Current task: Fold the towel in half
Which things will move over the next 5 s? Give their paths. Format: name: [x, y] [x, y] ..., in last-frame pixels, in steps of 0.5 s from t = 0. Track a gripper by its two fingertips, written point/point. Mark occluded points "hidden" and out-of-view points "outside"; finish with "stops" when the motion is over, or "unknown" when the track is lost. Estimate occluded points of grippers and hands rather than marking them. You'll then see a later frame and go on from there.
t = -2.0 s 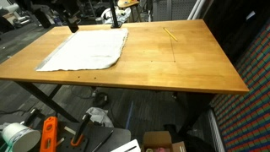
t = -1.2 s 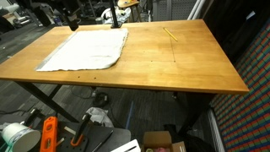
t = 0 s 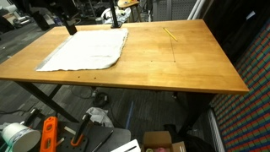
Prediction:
gripper: [75, 32]/[49, 30] [67, 34]/[40, 34] [81, 36]/[56, 34] [97, 43]/[78, 40] [109, 49]/[93, 45] [116, 51]/[102, 47] [123, 56]/[109, 52] [124, 61]/[109, 57] [118, 62]/[102, 56] [115, 63]/[99, 56] [113, 63]/[97, 57]

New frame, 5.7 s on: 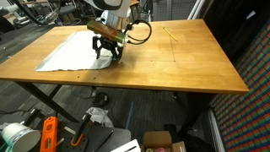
white towel: [86, 50] [86, 49] [85, 49] [82, 49] [79, 49] [76, 49] [75, 48] [73, 48] [72, 48] stops
gripper: [110, 64]/[98, 59] [105, 63]/[102, 62] [105, 60]/[104, 59] [103, 54]/[101, 54] [96, 52]/[94, 52] [82, 53]/[81, 53] [74, 48]/[73, 48] [68, 51]/[67, 52] [61, 52]/[60, 52] [55, 52]/[53, 52] [51, 54]/[49, 55]

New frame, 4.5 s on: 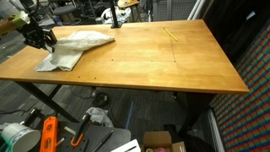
gripper: [55, 52]/[54, 52] [51, 54]/[50, 55] [45, 56]/[43, 57] [45, 51]/[43, 52] [50, 56]/[44, 59] [41, 57]/[27, 67] [31, 60]/[13, 70] [22, 61]/outside [37, 34]/[16, 36] [63, 26]/[45, 25] [81, 31]/[65, 29]

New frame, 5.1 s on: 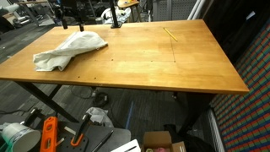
gripper: [82, 31]/[67, 29] [94, 32]/[79, 29] [104, 39]/[91, 36] [108, 42]/[96, 37] [108, 45]/[96, 40] [108, 46]/[96, 41] [103, 46]/[91, 40] [99, 45]/[88, 39] [95, 42]/[83, 36] [92, 37]/[79, 31] [86, 39]/[72, 32]

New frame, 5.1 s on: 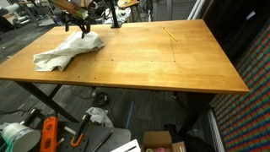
gripper: [83, 38]/[68, 32] [76, 31]/[59, 26] [99, 31]/[85, 27] [109, 44]/[97, 40] [110, 45]/[98, 41] [105, 46]/[93, 41] [102, 49]/[93, 45] [97, 44]/[96, 43] [89, 36]/[88, 36] [72, 35]/[70, 35] [59, 37]/[59, 37]

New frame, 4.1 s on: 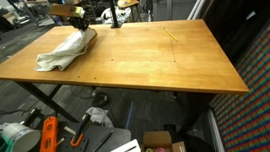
gripper: [85, 35]/[84, 35] [68, 35]/[67, 36] [58, 36]/[57, 36] [63, 35]/[62, 35] [62, 37]/[62, 37] [67, 32]/[67, 32] [75, 28]/[75, 28] [81, 27]/[80, 27] [80, 30]/[76, 31] [78, 23]/[69, 25] [75, 30]/[63, 30]

